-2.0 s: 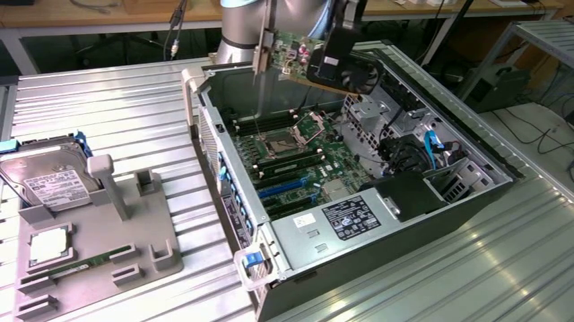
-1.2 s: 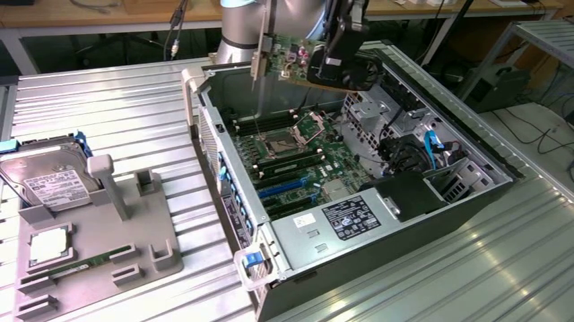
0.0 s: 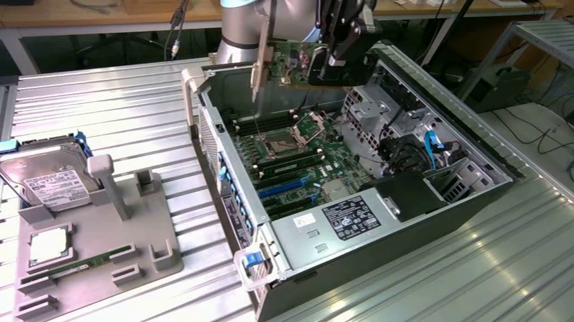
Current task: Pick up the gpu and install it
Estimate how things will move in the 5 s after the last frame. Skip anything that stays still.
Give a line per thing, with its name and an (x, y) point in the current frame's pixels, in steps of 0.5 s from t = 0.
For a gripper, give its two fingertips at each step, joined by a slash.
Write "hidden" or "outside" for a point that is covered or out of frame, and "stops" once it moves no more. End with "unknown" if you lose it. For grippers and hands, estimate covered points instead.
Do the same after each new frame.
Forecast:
graphics card with black fan: (314, 65) (316, 67) (318, 69) (319, 71) (321, 72) (319, 76) (318, 79) (314, 84) (309, 89) (306, 94) (303, 100)
gripper: (323, 68)/(328, 77) (325, 69)/(330, 77) (329, 69)/(335, 77) (329, 71)/(335, 80) (329, 76)/(334, 84) (327, 80)/(333, 88) (325, 83)/(330, 91) (323, 86)/(329, 94) (315, 88)/(321, 96) (311, 92)/(317, 100) (311, 100)/(316, 108)

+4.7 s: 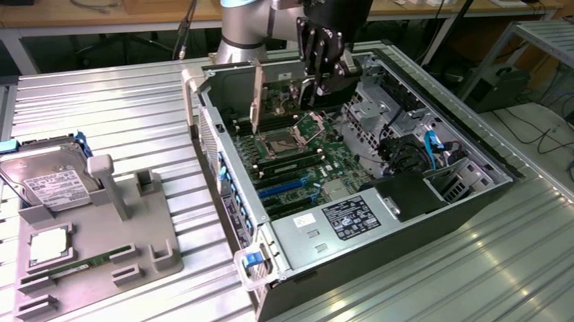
graphics card with black fan: (305, 97) (302, 102) (300, 107) (299, 110) (295, 116) (294, 122) (293, 127) (293, 131) (294, 134) (295, 137) (296, 140)
gripper: (311, 96)/(317, 104) (310, 101)/(315, 110) (308, 105)/(314, 114) (305, 109)/(310, 118) (301, 114)/(306, 122) (302, 119)/(307, 127) (301, 124)/(305, 133) (300, 128)/(305, 137) (301, 133)/(306, 141) (302, 136)/(307, 145) (302, 140)/(306, 149)

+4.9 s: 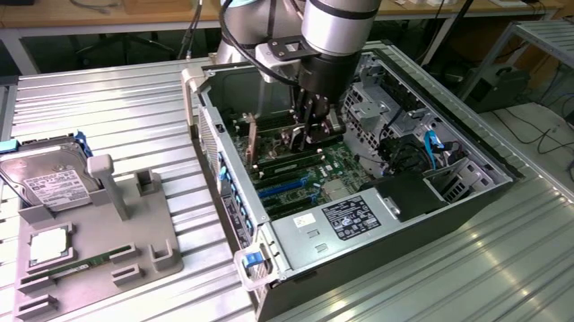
graphics card with black fan: (296, 140) (295, 143) (295, 147) (294, 150) (293, 153) (291, 155) (289, 157) (289, 160) stops
gripper: (302, 139)/(306, 148) (301, 143)/(305, 152) (300, 147)/(304, 155) (301, 149)/(305, 157) (299, 152)/(303, 160) (297, 155)/(302, 164) (296, 158)/(300, 166) (296, 160)/(300, 169) stops

